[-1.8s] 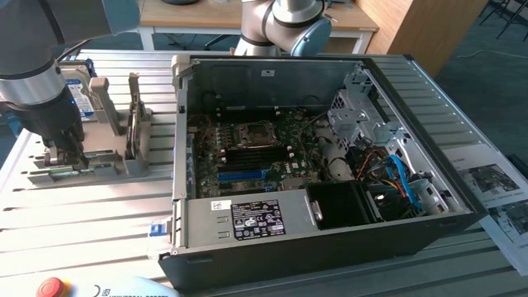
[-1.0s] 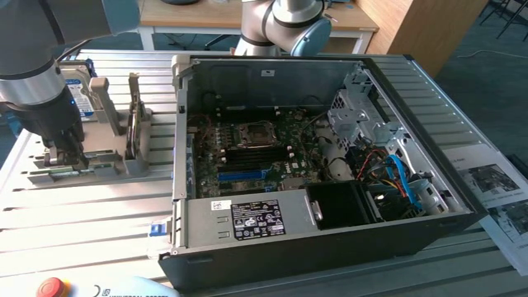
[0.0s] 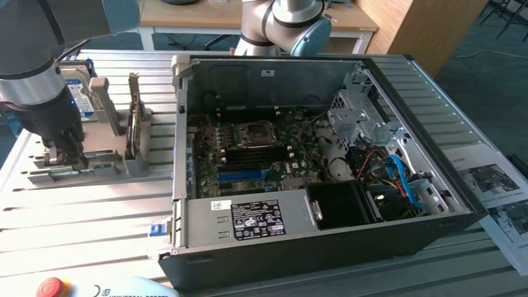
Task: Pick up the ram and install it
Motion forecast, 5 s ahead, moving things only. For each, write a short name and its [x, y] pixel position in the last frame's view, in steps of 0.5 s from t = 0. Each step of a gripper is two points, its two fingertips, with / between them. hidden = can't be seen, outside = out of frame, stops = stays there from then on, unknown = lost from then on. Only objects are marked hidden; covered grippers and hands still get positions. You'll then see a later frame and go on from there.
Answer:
green RAM stick: [68, 171] [68, 170] [67, 168] [66, 165] [65, 162] [63, 159] [60, 156] [58, 152] [55, 149] [50, 143] [46, 137]
gripper: [82, 168]/[82, 168] [82, 167]/[81, 167] [80, 165]/[80, 166] [79, 162]/[79, 163] [77, 160]/[77, 160] [75, 156]/[75, 157] [73, 153]/[72, 153] [70, 148]/[70, 149] [67, 144]/[67, 145] [64, 139]/[64, 140] [60, 133]/[60, 134]

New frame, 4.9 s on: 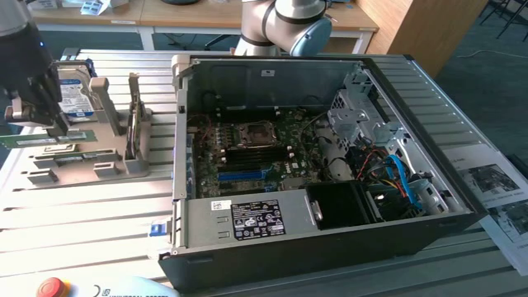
green RAM stick: [47, 139] [43, 132] [38, 125] [34, 116] [30, 108] [25, 98] [20, 89] [16, 79] [14, 76] stops
gripper: [61, 135]/[61, 135] [57, 128]/[56, 129] [52, 121]/[51, 121] [46, 112]/[46, 113] [40, 103]/[39, 104] [34, 94]/[33, 94] [28, 84]/[27, 85] [21, 75]/[21, 75] [18, 70]/[17, 70] [18, 70]/[18, 70] [25, 70]/[24, 70]

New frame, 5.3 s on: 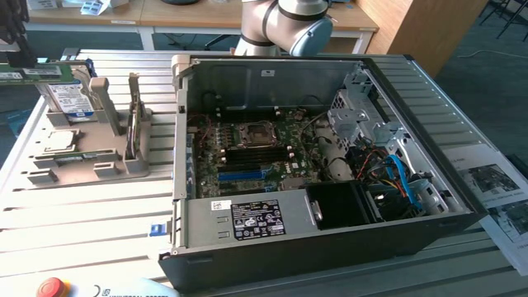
green RAM stick: [20, 73] [27, 73] [35, 73] [44, 73] [55, 73] [67, 73] [78, 73] [91, 73] [104, 73] [118, 73] [137, 73]
gripper: [31, 70]/[30, 70] [41, 69]/[41, 70] [51, 69]/[50, 70] [61, 69]/[61, 70] [73, 69]/[73, 70] [85, 69]/[85, 69] [97, 69]/[96, 69] [108, 69]/[108, 69] [121, 68]/[121, 69] [134, 68]/[134, 69] [148, 68]/[148, 69]

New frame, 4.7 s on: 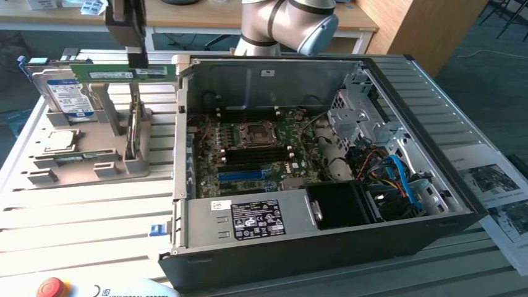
green RAM stick: [124, 73] [146, 73] [169, 73] [191, 73] [214, 73] [228, 73] [236, 73] [245, 73] [250, 73] stops
gripper: [140, 68]/[140, 69] [155, 68]/[155, 69] [170, 68]/[170, 69] [217, 68]/[217, 68] [230, 68]/[230, 68] [241, 68]/[242, 68] [253, 68]/[253, 68] [262, 68]/[262, 68] [263, 68]/[264, 68] stops

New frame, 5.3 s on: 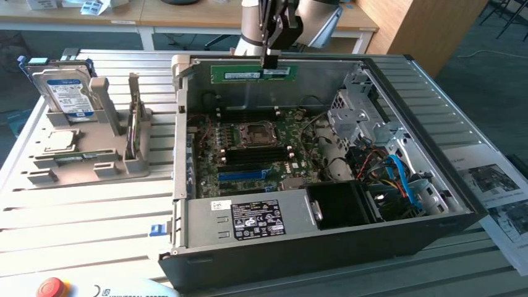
green RAM stick: [253, 74] [254, 75] [254, 76] [254, 77] [253, 82] [253, 86] [253, 90] [253, 91] [253, 92] [253, 93] [252, 97]
gripper: [267, 68]/[267, 68] [267, 68]/[267, 69] [268, 69]/[268, 70] [267, 70]/[268, 71] [267, 75]/[267, 76] [266, 80]/[266, 81] [265, 85]/[265, 86] [265, 87]/[265, 88] stops

